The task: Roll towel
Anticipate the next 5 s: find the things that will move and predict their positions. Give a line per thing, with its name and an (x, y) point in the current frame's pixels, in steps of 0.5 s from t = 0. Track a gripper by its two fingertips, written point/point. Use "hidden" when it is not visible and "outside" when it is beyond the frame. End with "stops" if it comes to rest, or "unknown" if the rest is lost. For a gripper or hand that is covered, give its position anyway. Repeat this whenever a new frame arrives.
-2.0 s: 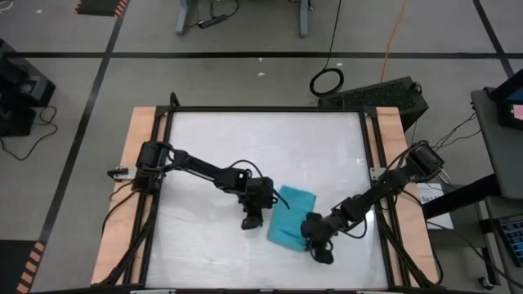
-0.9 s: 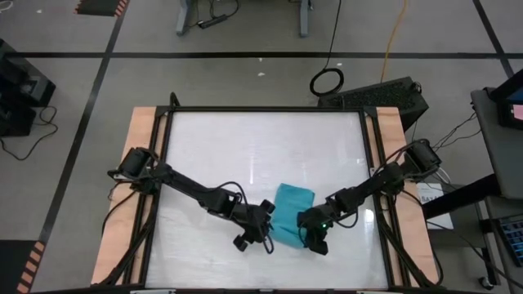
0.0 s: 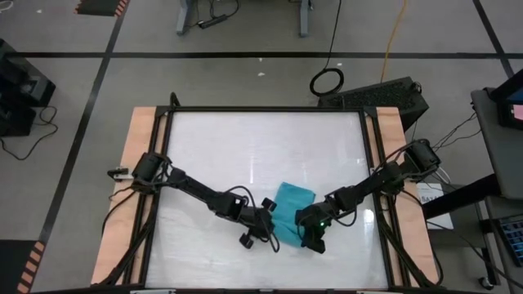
teal towel: (292, 215) (291, 215) (288, 206) (288, 197) (283, 196) (279, 196) (283, 204) (283, 206) stops
robot's left gripper: (274, 226)/(270, 233) (271, 233)/(271, 233) (272, 225)/(271, 225) (274, 215)/(274, 215) (270, 213)/(270, 214) (268, 215)/(268, 216) (265, 209)/(263, 214) (269, 217)/(264, 223) (271, 210)/(264, 224) (271, 213)/(267, 222) (268, 223)/(268, 224)
robot's right gripper: (302, 246)/(302, 246) (305, 244)/(305, 244) (310, 238)/(307, 228) (304, 229)/(301, 218) (299, 217)/(298, 207) (296, 215)/(296, 214) (299, 223)/(299, 223) (295, 221)/(295, 221) (293, 217)/(293, 217) (295, 217)/(295, 217) (298, 219)/(298, 215)

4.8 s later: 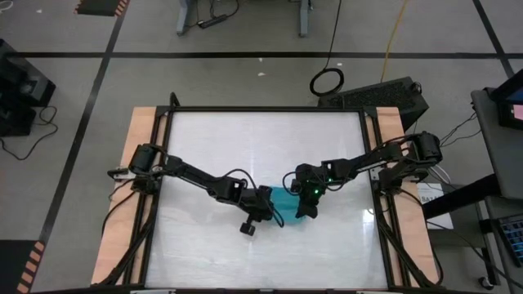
teal towel: (283, 207) (283, 212) (282, 212) (281, 213) (280, 215) (279, 216) (278, 217) (279, 217) (280, 217) (282, 219) (284, 220)
robot's left gripper: (270, 218)/(270, 219) (266, 226)/(266, 227) (266, 225)/(266, 226) (265, 225)/(264, 226) (264, 226)/(264, 227) (265, 223)/(261, 229) (263, 211)/(257, 222) (268, 221)/(261, 231) (268, 223)/(263, 233) (269, 226)/(269, 227) (269, 225)/(269, 226)
robot's right gripper: (296, 217)/(296, 215) (302, 218)/(300, 210) (301, 224)/(297, 213) (296, 231)/(292, 219) (294, 230)/(292, 219) (295, 230)/(294, 228) (297, 230)/(297, 229) (295, 228)/(295, 227) (294, 228)/(294, 227) (296, 228)/(295, 222) (303, 234)/(299, 221)

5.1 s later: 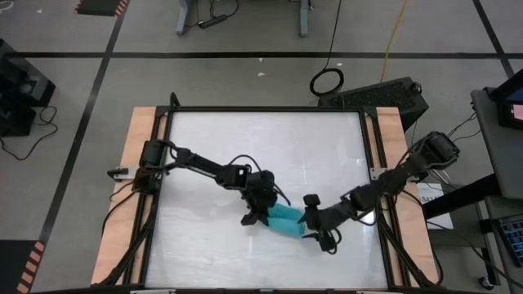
teal towel: (284, 220) (288, 220) (288, 216) (288, 220) (292, 221) (293, 221) (294, 221) (294, 223) (294, 226) stops
robot's left gripper: (270, 224)/(269, 225) (273, 224)/(273, 225) (276, 218)/(276, 218) (278, 215)/(275, 222) (282, 211)/(275, 221) (281, 216)/(273, 226) (285, 210)/(278, 220) (282, 215)/(278, 220) (278, 222)/(277, 223) stops
robot's right gripper: (302, 236)/(298, 223) (302, 236)/(299, 224) (299, 230)/(300, 225) (303, 232)/(303, 231) (303, 233)/(304, 232) (303, 233)/(303, 232) (303, 233)/(303, 233) (304, 237)/(304, 235) (310, 241)/(309, 231) (307, 244)/(304, 232) (304, 240)/(304, 230)

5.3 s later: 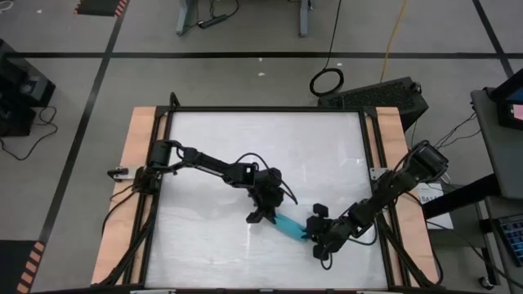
teal towel: (289, 227) (283, 214) (278, 202) (277, 192) (275, 181) stops
robot's left gripper: (276, 222)/(276, 223) (271, 214)/(271, 214) (264, 197)/(264, 197) (261, 180)/(260, 181) (259, 173)/(256, 181) (259, 154)/(256, 166) (230, 133)/(233, 148) (207, 142)/(212, 152) (205, 150)/(210, 159) (204, 157)/(208, 165) (206, 160)/(209, 169)
robot's right gripper: (304, 236)/(304, 234) (300, 223)/(300, 222) (293, 202)/(293, 201) (290, 188)/(290, 186) (290, 189)/(289, 179) (297, 178)/(297, 166) (329, 168)/(328, 156) (359, 159)/(358, 149) (361, 158)/(360, 149) (360, 157)/(359, 148) (346, 159)/(346, 151)

